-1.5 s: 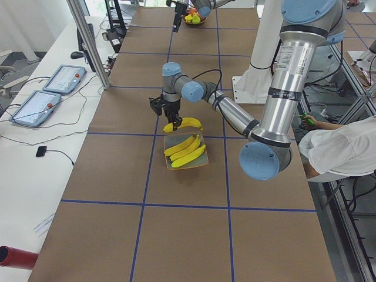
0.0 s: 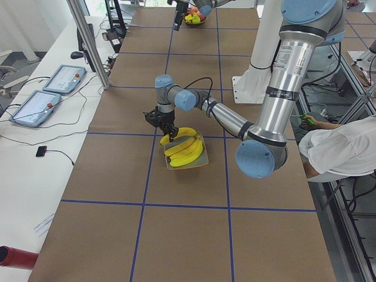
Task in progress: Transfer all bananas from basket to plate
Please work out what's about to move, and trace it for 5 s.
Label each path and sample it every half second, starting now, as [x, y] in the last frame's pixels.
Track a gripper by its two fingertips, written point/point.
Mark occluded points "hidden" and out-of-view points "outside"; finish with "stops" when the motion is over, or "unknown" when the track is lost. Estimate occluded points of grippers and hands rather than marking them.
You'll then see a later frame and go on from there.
robot's left gripper: [171, 142]/[167, 138] [172, 145]/[165, 140] [173, 145]/[163, 137] [167, 140]/[159, 130] [163, 145]/[159, 131] [160, 164]/[163, 147] [159, 184]/[166, 165] [161, 194]/[167, 174] [162, 195]/[168, 175] [163, 195]/[169, 175] [163, 192]/[168, 171]
robot's right gripper: [175, 30]/[177, 31] [175, 30]/[177, 31] [175, 30]/[177, 31] [174, 26]/[176, 27] [173, 18]/[176, 17] [181, 13]/[182, 9] [186, 6]/[186, 1] stops

